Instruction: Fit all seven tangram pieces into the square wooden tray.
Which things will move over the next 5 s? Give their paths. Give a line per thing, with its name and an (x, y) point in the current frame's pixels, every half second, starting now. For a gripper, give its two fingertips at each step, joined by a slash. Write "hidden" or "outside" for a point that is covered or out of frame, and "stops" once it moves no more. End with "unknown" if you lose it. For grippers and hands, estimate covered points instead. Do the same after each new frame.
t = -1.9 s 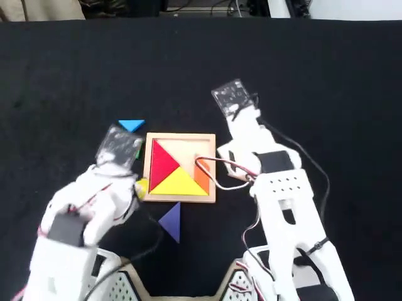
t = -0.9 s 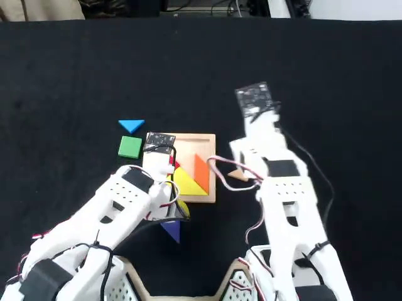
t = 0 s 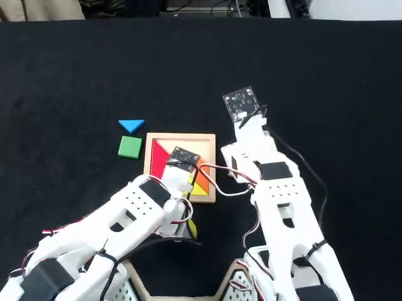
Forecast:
purple triangle: hidden (173, 223) (173, 223) (172, 224) (172, 225) (173, 224) (173, 221) (181, 212) (183, 179) (184, 155) (192, 152)
left gripper: (168, 231)/(193, 238) (168, 222)/(187, 226) (165, 219)/(188, 227) (165, 220)/(187, 228) (166, 221)/(185, 230) (166, 219)/(185, 228) (167, 216)/(186, 225) (174, 206)/(192, 214) (176, 174)/(182, 188) (179, 149)/(176, 168) (189, 143)/(185, 162)
right gripper: (235, 170)/(246, 166) (235, 170)/(246, 166) (235, 170)/(246, 166) (235, 170)/(246, 166) (235, 170)/(246, 167) (236, 170)/(247, 167) (238, 170)/(249, 167) (248, 168)/(260, 166) (261, 166)/(272, 165) (270, 164)/(281, 165) (278, 163)/(289, 165)

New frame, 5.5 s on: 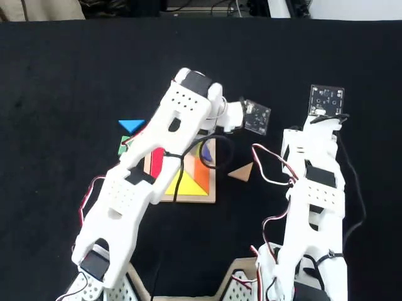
purple triangle: (199, 149) (196, 148) hidden hidden (199, 147) (198, 148) (197, 148) (193, 149) (190, 150) stops
left gripper: (199, 137)/(195, 155) (142, 120)/(153, 132) (97, 140)/(109, 141) (83, 166)/(95, 164) (82, 171)/(94, 170) (83, 172)/(95, 170) stops
right gripper: (286, 162)/(298, 164) (263, 159)/(274, 158) (202, 156)/(212, 151) (182, 155)/(191, 149) (191, 149)/(201, 144) (202, 145)/(212, 140) (212, 144)/(222, 139) (227, 158)/(235, 150) (239, 171)/(246, 160) (245, 177)/(246, 159) (246, 186)/(245, 164)

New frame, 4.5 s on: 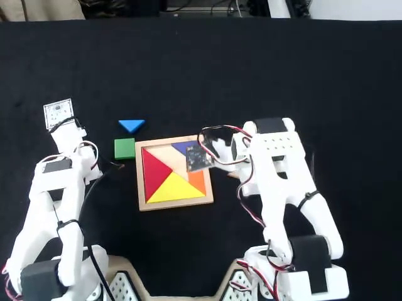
right gripper: (245, 177)/(246, 159) (246, 186)/(245, 164) stops

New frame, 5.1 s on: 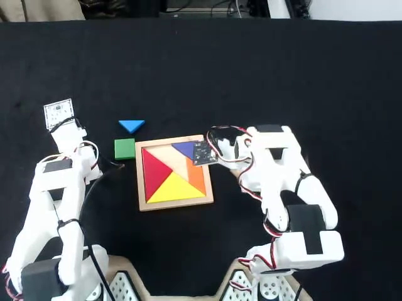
right gripper: (246, 186)/(244, 167) (245, 186)/(243, 167) (245, 186)/(243, 167) (245, 184)/(243, 167) (245, 183)/(243, 167) (245, 183)/(243, 167) (245, 183)/(243, 167) (248, 186)/(246, 170) (223, 186)/(229, 174) (200, 184)/(214, 176) (190, 179)/(205, 174)

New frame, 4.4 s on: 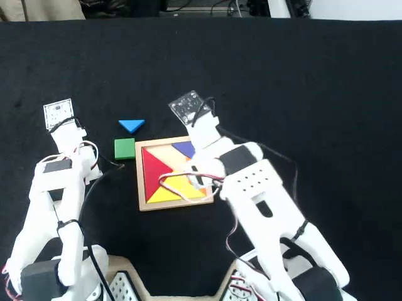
left gripper: (85, 174)/(97, 171) (85, 174)/(97, 171) (85, 174)/(97, 171) (85, 174)/(97, 171) (85, 174)/(97, 171) (87, 171)/(100, 168) (90, 163)/(105, 160) (93, 155)/(110, 153) (103, 149)/(122, 147) (114, 149)/(137, 143) (107, 150)/(134, 141)
right gripper: (202, 185)/(216, 177) (192, 180)/(207, 175) (183, 175)/(198, 172) (173, 171)/(188, 170) (172, 166)/(186, 161) (177, 162)/(192, 155) (194, 159)/(208, 154) (211, 156)/(225, 152) (221, 155)/(235, 152) stops

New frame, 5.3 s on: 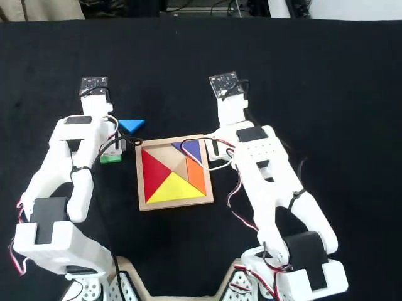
green square: (111, 152) (111, 153) (111, 154) (110, 156) (154, 159) (170, 160) (171, 158) stops
left gripper: (98, 152)/(126, 144) (97, 153)/(127, 147) (97, 153)/(127, 145) (96, 154)/(124, 151) (142, 154)/(168, 159) (159, 152)/(182, 164) (160, 150)/(186, 162) (127, 133)/(151, 135) (123, 120)/(136, 138) (126, 115)/(133, 136) (128, 115)/(133, 135)
right gripper: (220, 156)/(235, 152) (220, 156)/(235, 152) (220, 156)/(235, 152) (220, 157)/(235, 153) (230, 151)/(244, 149) stops

